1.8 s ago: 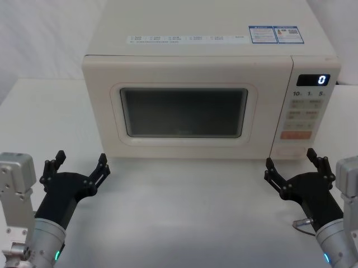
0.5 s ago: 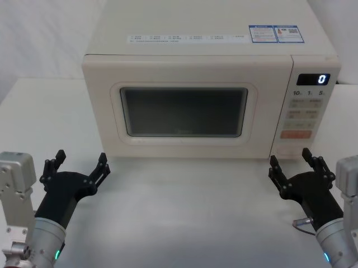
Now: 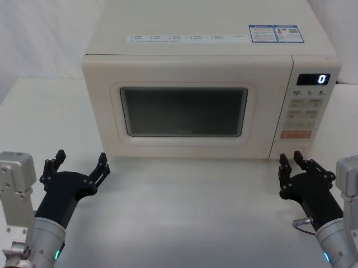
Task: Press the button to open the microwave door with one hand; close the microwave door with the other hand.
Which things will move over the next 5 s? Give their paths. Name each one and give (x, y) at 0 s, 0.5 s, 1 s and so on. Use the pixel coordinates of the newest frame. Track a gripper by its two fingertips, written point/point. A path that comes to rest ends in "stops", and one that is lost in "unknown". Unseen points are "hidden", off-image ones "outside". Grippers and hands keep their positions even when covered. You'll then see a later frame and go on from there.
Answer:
right gripper: (283, 156)/(297, 152) (289, 155)/(293, 154) (289, 155)/(293, 154) (287, 156)/(291, 155) (285, 159)/(289, 158) (285, 158)/(290, 157) (285, 155)/(289, 155) (285, 152)/(289, 152) (286, 151)/(290, 150) (287, 149)/(291, 148) (288, 147)/(292, 147)

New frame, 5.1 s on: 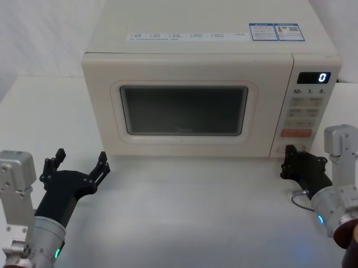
cream microwave door with window: (187, 107) (184, 124) (166, 148) (131, 161) (112, 163) stops
right gripper: (288, 147)/(292, 146) (284, 147)/(288, 146) (284, 147)/(288, 147) (287, 148)/(291, 147) (289, 150)/(293, 149) (288, 152)/(293, 151) (297, 148)/(302, 147) (327, 146)/(332, 145) (345, 143)/(350, 142) (345, 141)/(351, 141) (338, 141)/(352, 138)

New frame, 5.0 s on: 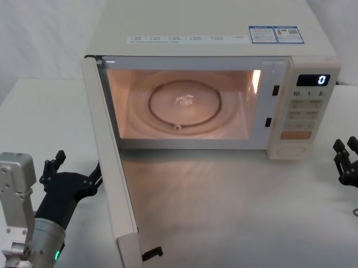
cream microwave door with window: (112, 163) (112, 163) (112, 163) (112, 163) (112, 163) (112, 163) (112, 163) (112, 163) (112, 163) (112, 163) (123, 161)
left gripper: (62, 152)/(103, 155) (62, 152)/(103, 155) (62, 152)/(103, 155) (65, 152)/(100, 154) (69, 151)/(96, 153) (73, 151)/(91, 152) (78, 154)/(85, 155) (79, 155)/(83, 156) (65, 156)/(69, 157) (45, 148)/(50, 150) (62, 139)/(67, 142)
right gripper: (338, 141)/(352, 138) (330, 142)/(356, 136) (325, 143)/(357, 135) stops

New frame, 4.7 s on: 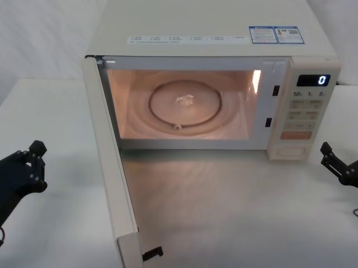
cream microwave door with window: (112, 163) (131, 159) (149, 156) (168, 146) (183, 131) (187, 123) (188, 119) (189, 116) (188, 113) (186, 110) (185, 108)
left gripper: (37, 142)/(42, 145) (78, 137)/(83, 140) (119, 131)/(123, 136) (158, 122)/(162, 127) (185, 111)/(189, 115) (198, 100)/(203, 103) (207, 91)/(212, 94) (215, 85)/(220, 88) (218, 82)/(223, 85) (217, 80)/(222, 82) (216, 78)/(221, 80)

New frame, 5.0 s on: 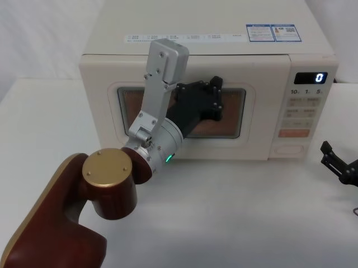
left gripper: (216, 78)/(221, 80) (217, 88)/(222, 91) (218, 99)/(223, 102) (208, 116)/(213, 119) (166, 137)/(171, 140) (126, 146)/(131, 147) (90, 150)/(95, 151) (80, 149)/(84, 150) (81, 148)/(85, 149) (79, 147)/(88, 148) (74, 146)/(94, 147)

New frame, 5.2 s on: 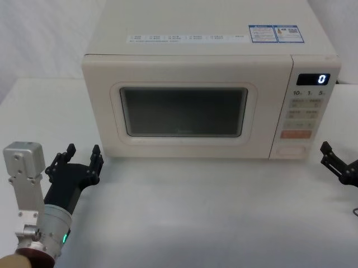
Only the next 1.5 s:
left gripper: (72, 146)/(96, 146) (69, 146)/(99, 147) (67, 146)/(101, 147) (64, 146)/(103, 147)

